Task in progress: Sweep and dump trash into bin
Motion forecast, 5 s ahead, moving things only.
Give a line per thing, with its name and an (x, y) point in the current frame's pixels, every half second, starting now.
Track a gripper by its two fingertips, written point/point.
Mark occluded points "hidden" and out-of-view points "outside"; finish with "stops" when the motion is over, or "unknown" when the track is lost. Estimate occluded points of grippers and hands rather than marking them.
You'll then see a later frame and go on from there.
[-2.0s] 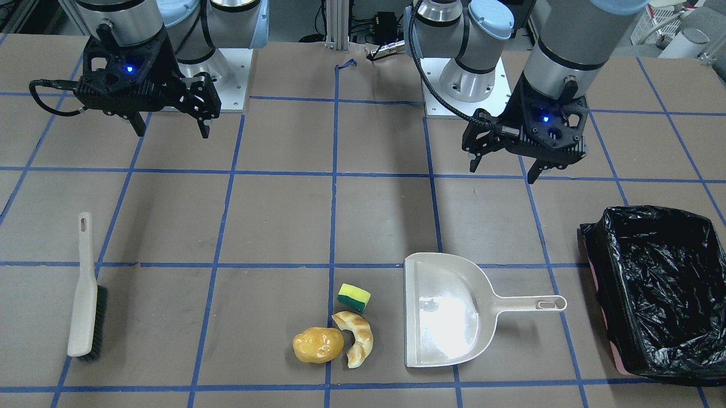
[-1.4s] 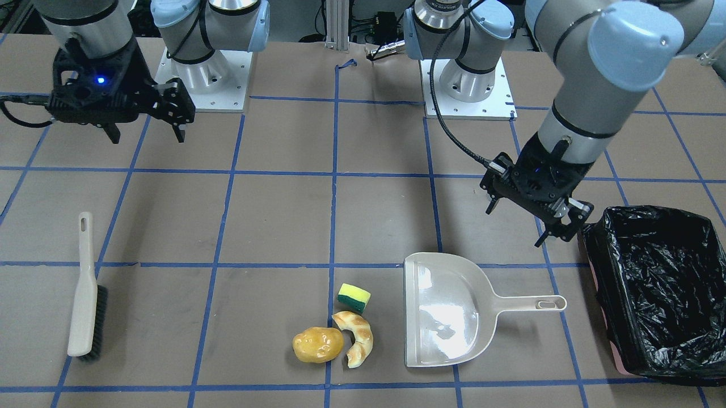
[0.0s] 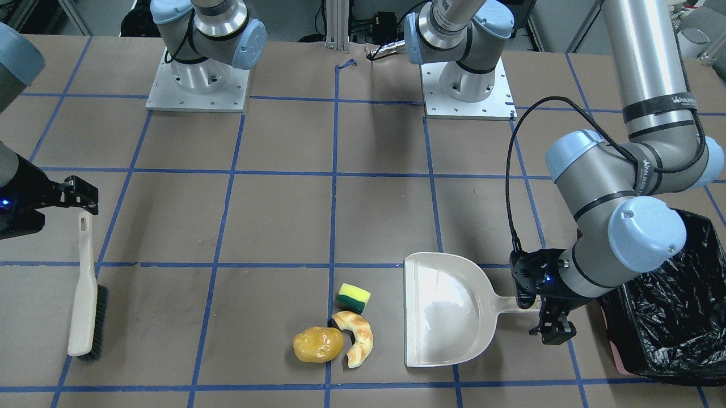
white hand brush: (86, 292) (86, 292) (86, 292) (86, 292) (86, 292) (86, 292) (93, 293) (100, 294) (117, 297) (182, 308) (240, 304)
robot's left gripper: (531, 332)/(522, 287) (528, 325)/(520, 281) (531, 322)/(523, 278) (535, 321)/(527, 279) (534, 319)/(528, 284) (531, 313)/(527, 289) (533, 311)/(530, 296) (532, 312)/(529, 297) (534, 317)/(531, 301) (530, 317)/(527, 301) (527, 318)/(524, 302)
robot's right gripper: (95, 211)/(46, 220) (107, 226)/(60, 237) (112, 233)/(70, 244) (112, 235)/(76, 244) (109, 235)/(81, 242) (105, 237)/(83, 242) (100, 239)/(88, 242) (101, 238)/(88, 241) (132, 240)/(119, 241) (198, 251)/(185, 252) (256, 248)/(244, 249)

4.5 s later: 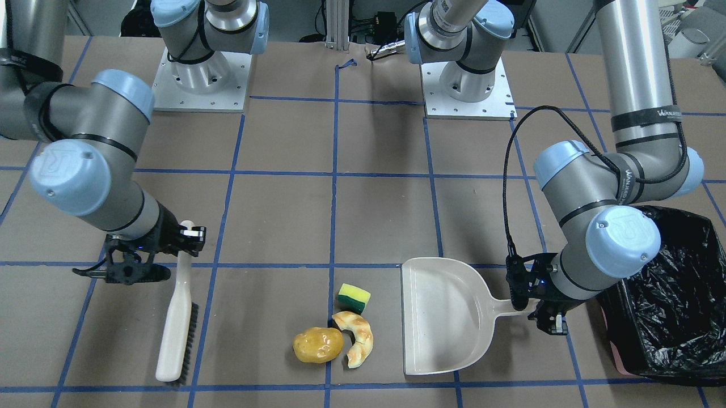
white hand brush: (178, 308) (236, 304) (268, 301) (297, 295) (327, 288) (366, 286) (383, 283) (399, 281) (388, 277) (319, 274) (197, 281)
white dustpan: (461, 314) (458, 316) (451, 319) (447, 321) (447, 321) (447, 321) (447, 321) (447, 321) (448, 321) (464, 320) (504, 315)
yellow-green sponge: (354, 297) (354, 297) (354, 297) (354, 297) (357, 298) (386, 306) (407, 302) (429, 297) (442, 296) (457, 294) (495, 286)
golden potato: (318, 345) (318, 345) (318, 345) (331, 343) (356, 342) (395, 347) (407, 339) (419, 332) (426, 328) (442, 326) (484, 320)
croissant: (356, 338) (356, 338) (356, 338) (363, 339) (380, 341) (420, 346) (432, 343) (444, 340) (452, 339) (470, 338) (513, 333)
robot's left gripper: (530, 317)/(528, 301) (527, 318)/(525, 302) (517, 322)/(515, 306) (516, 323)/(514, 307) (516, 323)/(514, 307) (516, 323)/(513, 307) (516, 323)/(513, 307) (517, 323)/(514, 307) (517, 323)/(515, 307) (529, 322)/(526, 305) (575, 310)/(569, 293)
robot's right gripper: (193, 251)/(180, 252) (254, 249)/(241, 249) (282, 246)/(270, 247) (306, 242)/(295, 242) (338, 233)/(326, 232) (380, 231)/(368, 230) (416, 221)/(405, 220) (432, 218)/(420, 216) (424, 211)/(411, 208) (356, 210)/(343, 208) (222, 215)/(207, 214)

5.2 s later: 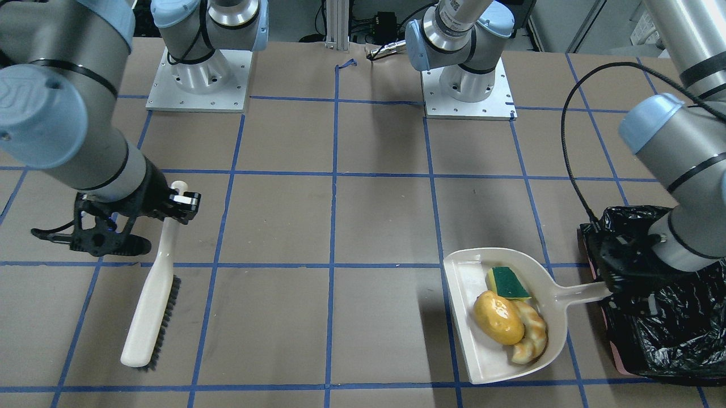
white hand brush: (157, 283) (74, 289) (73, 291) (74, 297) (75, 302) (77, 303) (80, 302) (83, 299) stops
white dustpan: (517, 313) (588, 300) (654, 269) (689, 251) (709, 240) (720, 232) (724, 229) (725, 227) (725, 225) (725, 230) (725, 240)
yellow-green sponge: (507, 283) (572, 269) (638, 242) (675, 226) (697, 215) (711, 209) (712, 208) (708, 210) (704, 211) (695, 230) (682, 259)
golden potato: (498, 317) (571, 304) (642, 272) (676, 254) (693, 243) (701, 237) (686, 242) (660, 253) (635, 264) (625, 269) (625, 269)
croissant: (528, 331) (602, 319) (672, 290) (704, 272) (719, 261) (724, 254) (724, 252) (720, 252) (717, 253) (714, 257) (711, 263)
robot's left gripper: (600, 304)/(593, 287) (671, 286)/(661, 269) outside outside outside outside outside outside outside outside outside
robot's right gripper: (186, 219)/(171, 218) (100, 229)/(87, 228) (102, 235)/(90, 234) (102, 239)/(90, 239) (98, 248)/(85, 248) (100, 249)/(88, 249) (102, 249)/(89, 249) (107, 251)/(83, 251) (99, 251)/(53, 250) (76, 243)/(24, 241) (87, 211)/(32, 211)

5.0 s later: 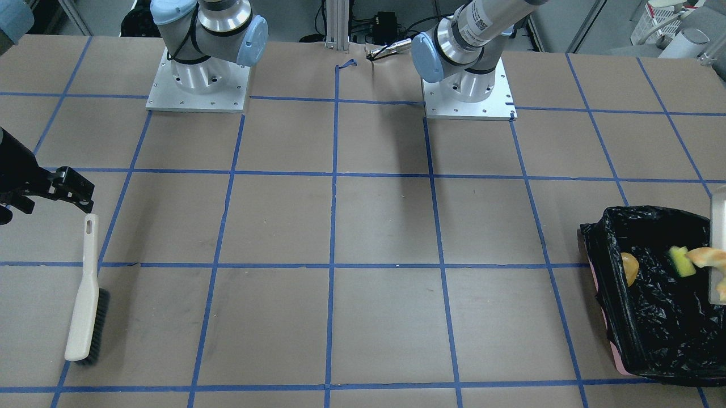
white dustpan: (725, 240) (725, 246) (714, 253) (678, 263) (615, 282) (538, 307) (500, 312) (479, 307) (470, 306) (474, 307) (475, 309)
yellow-green sponge: (682, 261) (677, 271) (674, 279) hidden hidden hidden hidden hidden (674, 279) hidden hidden
croissant: (711, 263) (665, 264) (634, 264) hidden hidden hidden hidden hidden hidden hidden hidden
robot's left gripper: outside outside outside outside (720, 284)/(712, 266) (630, 306)/(623, 287) (580, 317)/(577, 299) (548, 320)/(547, 304) (541, 321)/(541, 305) (546, 322)/(545, 305) (548, 322)/(546, 306)
robot's right gripper: (88, 210)/(33, 210) (121, 205)/(65, 208) (173, 190)/(116, 192) (189, 170)/(131, 173) (189, 167)/(132, 171) stops

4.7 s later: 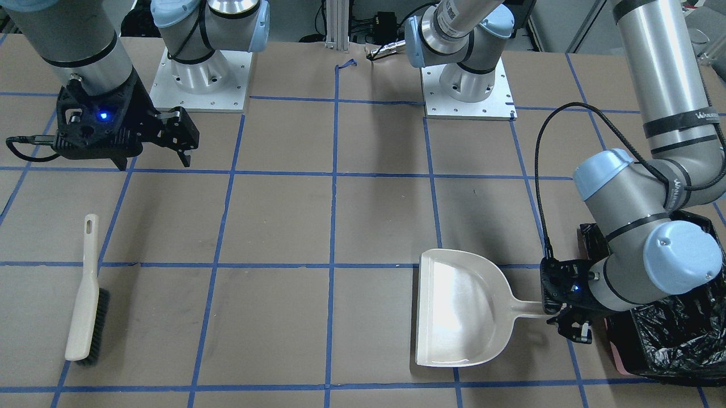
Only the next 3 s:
robot's left gripper: (549, 322)/(548, 306) (547, 323)/(546, 307) (553, 335)/(549, 296) (555, 336)/(546, 295) (541, 322)/(523, 280) (551, 271)/(508, 236) (560, 207)/(503, 195)

